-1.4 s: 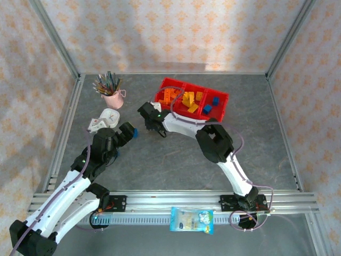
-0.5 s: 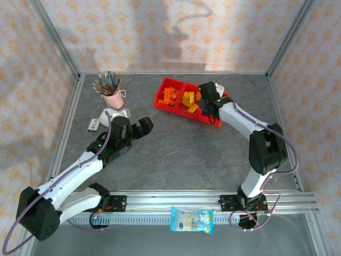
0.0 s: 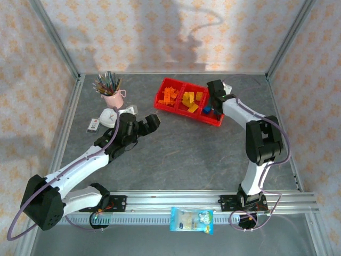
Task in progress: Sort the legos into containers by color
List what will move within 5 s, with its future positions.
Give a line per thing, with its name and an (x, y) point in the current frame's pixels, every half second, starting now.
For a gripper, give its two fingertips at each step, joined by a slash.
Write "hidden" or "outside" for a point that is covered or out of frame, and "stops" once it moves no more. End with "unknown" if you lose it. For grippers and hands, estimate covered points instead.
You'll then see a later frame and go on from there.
small blue lego brick: hidden hidden hidden (134, 133) (134, 133) hidden hidden hidden hidden hidden (209, 103)
robot's left gripper: (142, 125)/(157, 118) (140, 122)/(155, 116) (126, 128)/(141, 120) (109, 134)/(124, 124) (105, 136)/(120, 125) (107, 137)/(122, 126) (108, 137)/(123, 125) (115, 135)/(130, 125) (132, 133)/(147, 125) (146, 127)/(160, 120) (145, 123)/(160, 117)
robot's right gripper: (214, 103)/(222, 106) (202, 99)/(212, 102) (167, 116)/(181, 116) (138, 126)/(152, 125) (129, 130)/(143, 128) (139, 133)/(148, 131) (140, 129)/(146, 127) (152, 123)/(157, 123) (193, 102)/(199, 103) (213, 97)/(219, 99) (209, 93)/(218, 96)

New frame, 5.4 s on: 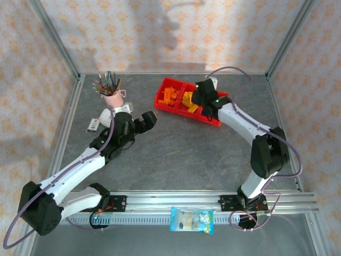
small blue lego brick: hidden hidden (115, 153) hidden hidden hidden hidden hidden hidden hidden (211, 105)
robot's left gripper: (138, 121)/(153, 114) (117, 128)/(131, 119) (99, 136)/(115, 123) (83, 136)/(97, 120) (85, 134)/(99, 119) (90, 132)/(103, 118) (100, 128)/(113, 116) (115, 128)/(128, 117) (115, 128)/(128, 116) (105, 135)/(118, 122) (105, 150)/(116, 137)
robot's right gripper: (197, 95)/(207, 97) (160, 121)/(172, 119) (125, 146)/(136, 139) (111, 153)/(122, 145) (111, 152)/(118, 147) (122, 149)/(126, 146) (170, 110)/(175, 110) (213, 97)/(217, 99) (211, 95)/(220, 99) (183, 109)/(198, 110) (159, 133)/(175, 130)

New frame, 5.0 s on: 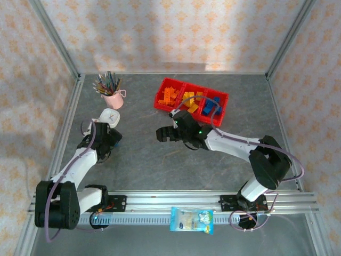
longer blue lego brick: (112, 142) hidden hidden hidden (116, 140) (118, 139) (126, 135) hidden hidden (215, 115) (215, 115)
robot's left gripper: (105, 150)/(116, 136) (110, 148)/(120, 137) (110, 148)/(119, 139) (110, 142)/(119, 133) (110, 138)/(120, 129) (113, 136)/(119, 132) (127, 128)/(131, 126) (183, 100)/(188, 98) (209, 98)/(215, 98) (187, 93)/(205, 94) (84, 129)/(102, 120)
robot's right gripper: (159, 133)/(175, 130) (158, 132)/(174, 128) (159, 131)/(175, 128) (159, 132)/(175, 128) (159, 132)/(175, 128) (160, 131)/(176, 128) (177, 116)/(194, 117) (218, 101)/(235, 110) (232, 102)/(247, 114) (242, 111)/(258, 122) (238, 116)/(255, 124)

